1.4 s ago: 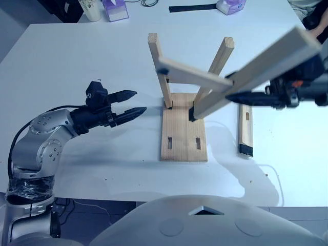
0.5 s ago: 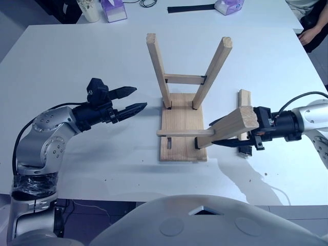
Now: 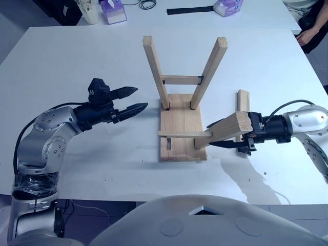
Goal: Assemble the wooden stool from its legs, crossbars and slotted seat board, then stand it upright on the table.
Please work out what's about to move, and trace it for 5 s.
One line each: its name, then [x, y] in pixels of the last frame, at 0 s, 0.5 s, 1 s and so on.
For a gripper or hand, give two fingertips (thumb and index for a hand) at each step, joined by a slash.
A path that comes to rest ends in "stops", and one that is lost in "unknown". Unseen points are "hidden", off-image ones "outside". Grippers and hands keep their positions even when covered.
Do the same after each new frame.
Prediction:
slotted wooden leg: [245, 122] [245, 122] [245, 122] [246, 121] [248, 119] [249, 116] [276, 32] [226, 10] [204, 20] [194, 30] [186, 38]
left gripper: [138, 89]/[148, 104] [132, 92]/[144, 105] [127, 94]/[139, 106] [122, 95]/[136, 107] [121, 92]/[136, 103] [121, 88]/[135, 100] [127, 23]/[151, 38] [184, 1]/[198, 26] [200, 10]/[209, 36] [205, 22]/[212, 44] [209, 31]/[214, 54]
right gripper: [207, 127]/[209, 143] [224, 125]/[220, 139] [241, 123]/[231, 135] [255, 122]/[240, 132] [256, 125]/[242, 132] [257, 128]/[244, 131] [288, 40]/[265, 43] [241, 18]/[228, 40] [224, 34]/[217, 60] [221, 48]/[215, 74] [218, 61]/[214, 86]
human hand on the right: [296, 37]/[297, 42] [297, 37]/[298, 41] [298, 36]/[299, 41] [299, 35]/[299, 40] [299, 30]/[299, 37] [300, 26]/[298, 34] outside outside outside outside [302, 23]/[298, 29]

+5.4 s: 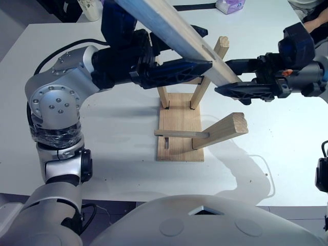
wooden stool seat with two braced legs: [181, 107] [181, 107] [181, 107] [181, 107] [181, 107] [181, 107] [181, 105] [179, 99] [171, 91] [168, 89] [165, 82]
wooden leg with crossbar: [211, 131] [211, 131] [211, 131] [211, 131] [211, 131] [211, 131] [211, 129] [210, 118] [201, 103] [198, 100] [195, 86]
slotted wooden leg: [179, 37] [181, 45] [167, 42] [137, 75] [107, 108] [132, 123] [136, 128] [140, 120] [136, 107] [134, 103] [136, 98]
left gripper: [208, 32]/[213, 64] [207, 41]/[211, 63] [190, 34]/[194, 54] [157, 68]/[161, 87] [124, 101]/[128, 119] [146, 115]/[149, 132] [150, 122]/[152, 139] [153, 115]/[155, 131] [147, 103]/[150, 118] [145, 99]/[149, 114] [146, 93]/[151, 107]
right gripper: [218, 64]/[215, 90] [216, 69]/[213, 93] [217, 63]/[218, 91] [237, 65]/[234, 91] [256, 68]/[250, 91] [251, 69]/[247, 93] [250, 69]/[245, 93] [247, 69]/[242, 93] [244, 70]/[239, 96] [243, 72]/[238, 97] [239, 74]/[234, 100]
human hand on the right: [302, 25]/[299, 31] outside [303, 32]/[304, 37] [301, 34]/[303, 39] [299, 36]/[301, 41] stops

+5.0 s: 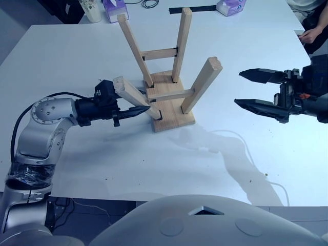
wooden stool seat with two braced legs: [165, 82] [165, 79] [165, 75] [165, 74] [165, 74] [164, 73] [163, 73] [163, 72] [163, 72] [164, 72] [170, 73]
wooden leg with crossbar: [195, 86] [195, 81] [196, 75] [196, 73] [196, 73] [195, 72] [193, 72] [194, 72] [193, 72] [195, 73] [201, 74]
slotted wooden leg: [136, 98] [139, 91] [143, 86] [143, 84] [144, 83] [145, 82] [144, 82] [144, 82] [143, 81] [144, 81] [151, 83]
left gripper: [146, 93]/[151, 107] [148, 87]/[152, 100] [151, 81]/[156, 94] [152, 79]/[156, 92] [152, 79]/[157, 91] [153, 78]/[157, 91] [152, 78]/[157, 91] [152, 77]/[156, 90] [151, 77]/[156, 89] [152, 77]/[157, 90] [158, 79]/[163, 92]
right gripper: [239, 74]/[234, 100] [200, 79]/[195, 110] [174, 54]/[161, 75] [163, 39]/[146, 55] [163, 41]/[146, 59] [194, 49]/[178, 62] [297, 7]/[278, 9] [222, 34]/[202, 46] [223, 35]/[202, 46] [219, 35]/[198, 44] [198, 26]/[175, 41]
human hand on the right: [299, 36]/[300, 40] [299, 37]/[300, 41] [301, 27]/[299, 37] outside outside outside outside outside outside outside outside

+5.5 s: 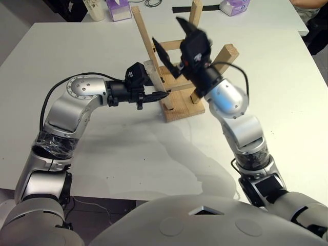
wooden stool seat with two braced legs: [175, 74] [175, 74] [174, 75] [172, 76] [166, 79] [161, 81] [157, 90] [157, 95] [163, 96] [173, 97] [182, 98]
slotted wooden leg: [158, 85] [158, 85] [158, 85] [158, 87] [158, 91] [159, 96] [173, 107] [182, 112] [173, 113] [157, 113] [141, 114]
left gripper: [164, 81]/[169, 94] [164, 81]/[169, 94] [164, 81]/[170, 94] [164, 85]/[170, 98] [165, 94]/[170, 107] [166, 102]/[170, 117] [180, 109]/[184, 127] [144, 110]/[151, 125] [120, 111]/[129, 122] [127, 115]/[137, 126] [134, 118]/[145, 129]
right gripper: [176, 17]/[152, 37] [178, 27]/[156, 46] [181, 37]/[159, 54] [188, 43]/[168, 60] [205, 43]/[185, 61] [221, 43]/[203, 62] [234, 51]/[217, 67] [238, 81]/[224, 94] [235, 104]/[223, 115] [231, 111]/[221, 122] [228, 118]/[219, 130]

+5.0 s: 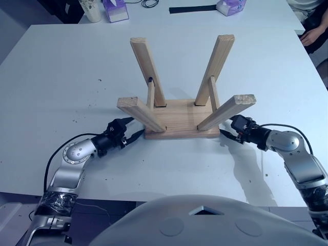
wooden stool seat with two braced legs: [182, 98] [182, 98] [182, 98] [181, 98] [181, 99] [187, 103] [186, 120] [185, 133] stops
wooden leg with crossbar: [214, 73] [214, 73] [214, 73] [213, 74] [214, 75] [224, 78] [213, 90] [207, 106] [204, 108] stops
slotted wooden leg: [141, 114] [141, 114] [141, 114] [139, 114] [139, 111] [150, 98] [146, 91] [146, 91] [149, 94] stops
left gripper: [134, 118]/[145, 129] [129, 117]/[140, 130] [125, 117]/[136, 130] [129, 119]/[139, 134] [134, 122]/[143, 138] [133, 124]/[143, 142] [130, 131]/[138, 150] [123, 127]/[130, 149] [125, 125]/[131, 146] [132, 135]/[139, 152] [141, 138]/[148, 155]
right gripper: [228, 118]/[219, 130] [231, 118]/[224, 130] [235, 117]/[228, 130] [229, 119]/[223, 133] [223, 123]/[218, 137] [231, 129]/[227, 145] [239, 130]/[236, 149] [240, 131]/[238, 152] [239, 130]/[237, 149] [235, 137]/[233, 152] [227, 137]/[223, 150]

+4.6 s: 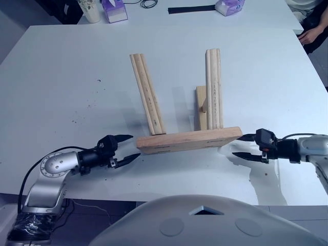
wooden stool seat with two braced legs: [186, 133] [186, 133] [186, 133] [189, 135] [191, 132] [197, 113] [207, 93] [206, 87] [186, 79] [154, 70] [129, 63]
wooden leg with crossbar: [204, 108] [204, 108] [204, 108] [208, 111] [219, 116] [230, 116] [233, 120] [230, 119] [206, 104] [168, 78] [138, 57]
slotted wooden leg: [149, 94] [149, 94] [149, 94] [152, 92] [147, 81] [141, 73] [150, 71] [162, 74] [148, 74] [117, 72] [93, 70]
left gripper: [134, 136]/[141, 153] [143, 138]/[149, 156] [151, 142]/[154, 155] [152, 145]/[154, 154] [139, 151]/[141, 164] [130, 149]/[132, 162] [134, 135]/[137, 144] [143, 123]/[147, 127] [140, 118]/[144, 121] [129, 118]/[132, 121] [120, 117]/[123, 120]
right gripper: [234, 138]/[232, 153] [225, 136]/[221, 150] [219, 137]/[215, 148] [220, 143]/[217, 152] [236, 152]/[234, 165] [263, 146]/[265, 158] [283, 131]/[286, 140] [269, 125]/[270, 130] [273, 123]/[273, 126] [288, 122]/[287, 125] [300, 122]/[298, 125]

